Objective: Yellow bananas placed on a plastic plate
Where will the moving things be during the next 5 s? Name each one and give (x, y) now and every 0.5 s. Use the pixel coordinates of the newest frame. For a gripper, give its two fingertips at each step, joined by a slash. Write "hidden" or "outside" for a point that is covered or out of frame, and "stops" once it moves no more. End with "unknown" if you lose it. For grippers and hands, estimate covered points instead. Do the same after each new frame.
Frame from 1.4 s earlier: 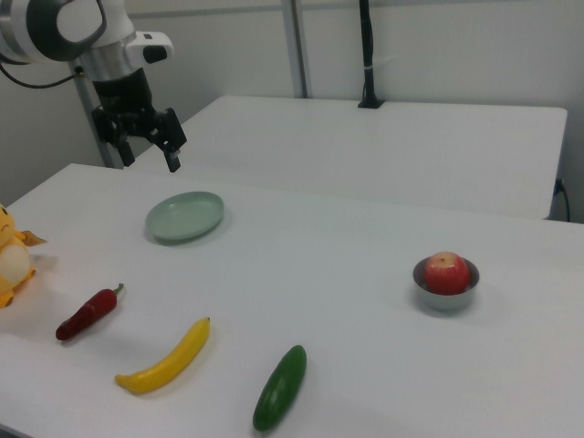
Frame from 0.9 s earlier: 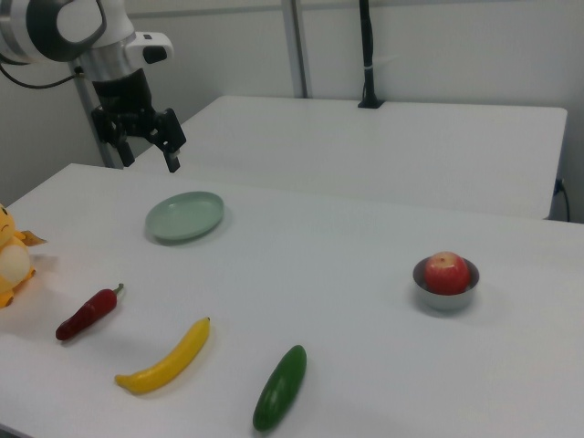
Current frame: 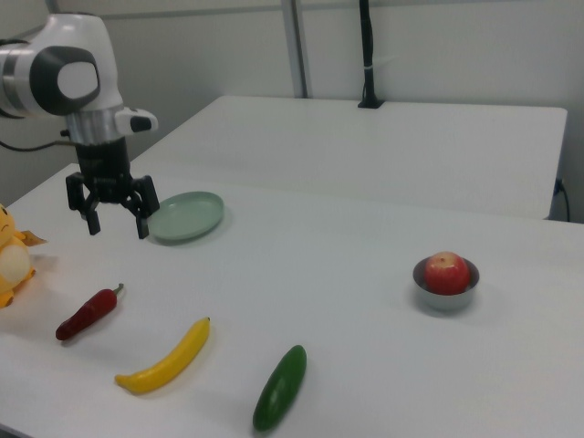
yellow banana: (169, 364) (169, 364) (170, 365) (174, 369) (181, 342) (189, 295) (191, 263) (191, 234) (191, 206) (188, 214) (187, 218)
gripper: (143, 237)/(99, 233) (169, 305)/(127, 295) (192, 353)/(154, 339) (201, 369)/(167, 356) (193, 371)/(180, 366) (209, 306)/(196, 302) (209, 234)/(199, 229) (208, 221)/(201, 214) (193, 215)/(188, 207) (187, 221)/(181, 213) (188, 229)/(176, 211)

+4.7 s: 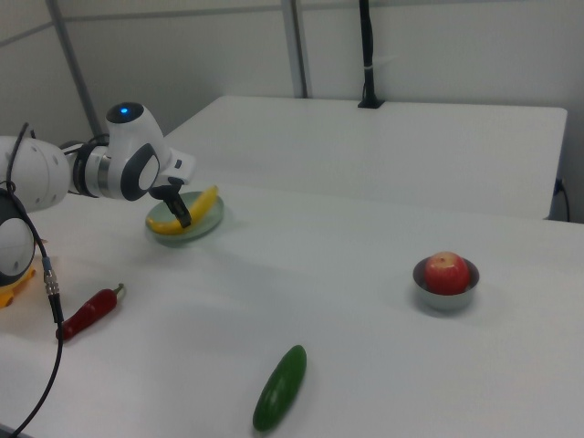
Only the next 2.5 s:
gripper: (187, 225)/(180, 214) (188, 229)/(174, 208) (189, 203)/(172, 182) (166, 191)/(150, 173) (132, 199)/(108, 186) (163, 188)/(129, 178)

